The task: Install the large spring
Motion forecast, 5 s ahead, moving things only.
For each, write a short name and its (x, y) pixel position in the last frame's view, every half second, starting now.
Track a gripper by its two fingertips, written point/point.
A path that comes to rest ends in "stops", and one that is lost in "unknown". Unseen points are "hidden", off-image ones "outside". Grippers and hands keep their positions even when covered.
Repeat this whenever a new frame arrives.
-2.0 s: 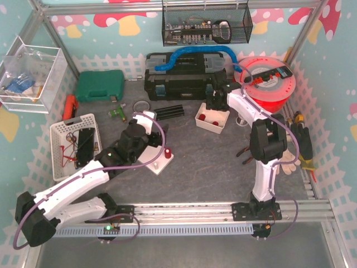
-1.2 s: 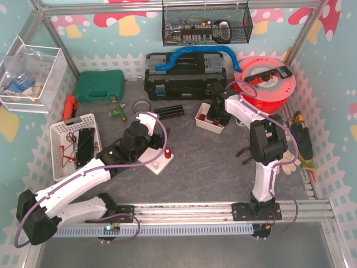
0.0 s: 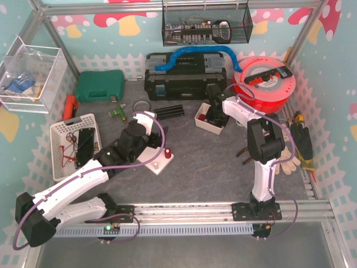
red spring: hidden (216, 112) (197, 121) (172, 146) hidden hidden hidden (157, 166) stops
robot's left gripper: (145, 121)/(167, 127) (135, 116)/(157, 119) (131, 120)/(149, 116) (114, 123)/(132, 116) (95, 125)/(115, 116) (91, 125)/(112, 116) (91, 125)/(112, 116) (95, 124)/(116, 116) (121, 121)/(139, 118) (126, 119)/(142, 118) (122, 112)/(140, 111)
robot's right gripper: (212, 123)/(217, 125) (216, 107)/(221, 108) (196, 116)/(202, 114) (172, 144)/(176, 141) (155, 158)/(159, 154) (153, 162)/(157, 157) (153, 164)/(156, 159) (150, 164)/(156, 157) (165, 132)/(173, 125) (200, 112)/(208, 109) (202, 112)/(211, 111)

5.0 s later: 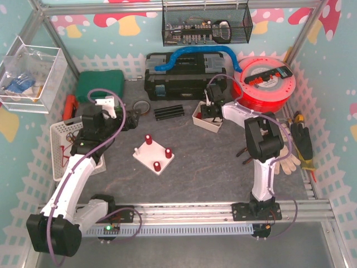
red spring: (200, 116) (199, 114) (199, 114) (205, 118) (207, 119) (207, 118) hidden (191, 109) (181, 128) (177, 133) (174, 136)
robot's left gripper: (122, 112)/(140, 111) (122, 111)/(139, 110) (122, 112)/(140, 111) (121, 111)/(139, 110) (121, 112)/(139, 111) (121, 112)/(140, 111) (121, 113)/(139, 111) (134, 111)/(149, 112) (157, 121)/(165, 124) (172, 132)/(177, 135) (173, 133)/(178, 135)
robot's right gripper: (202, 113)/(211, 112) (201, 111)/(210, 110) (197, 110)/(206, 111) (203, 114)/(209, 115) (204, 114)/(209, 115) (203, 112)/(209, 112) (204, 108)/(209, 107) (187, 110)/(192, 106) (176, 132)/(180, 126) (173, 134)/(176, 128) (170, 137)/(174, 131)

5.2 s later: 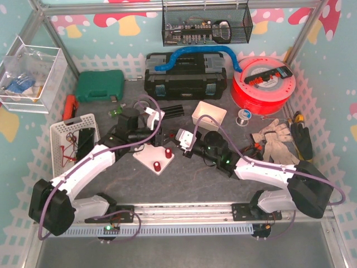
red spring: (172, 137) (168, 137) (151, 136) hidden (138, 148) (137, 147) (137, 146) (137, 147) (137, 150) stops
robot's left gripper: (174, 134)/(177, 135) (169, 134)/(172, 135) (143, 133)/(149, 133) (134, 141)/(140, 141) (134, 143)/(140, 143) (133, 143)/(139, 142) (134, 142)/(139, 141) (132, 143)/(138, 143) (133, 145)/(139, 144) (131, 145)/(143, 143) (121, 116)/(142, 114)
robot's right gripper: (170, 138)/(173, 131) (171, 143)/(182, 126) (183, 144)/(199, 128) (184, 144)/(201, 129) (186, 144)/(203, 129) (186, 144)/(203, 129) (187, 144)/(204, 129) (187, 144)/(204, 129) (187, 144)/(204, 129) (189, 143)/(207, 128) (220, 110)/(244, 109)

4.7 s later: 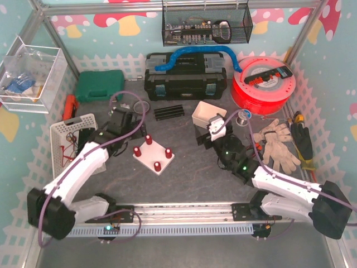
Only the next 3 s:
robot's left gripper: (126, 129)/(144, 125) (121, 121)/(142, 121) (113, 120)/(134, 120) (113, 118)/(134, 119) (111, 119)/(130, 120) stops
robot's right gripper: (195, 125)/(217, 115) (230, 117)/(252, 116) (239, 123)/(260, 122) (243, 123)/(264, 122) stops

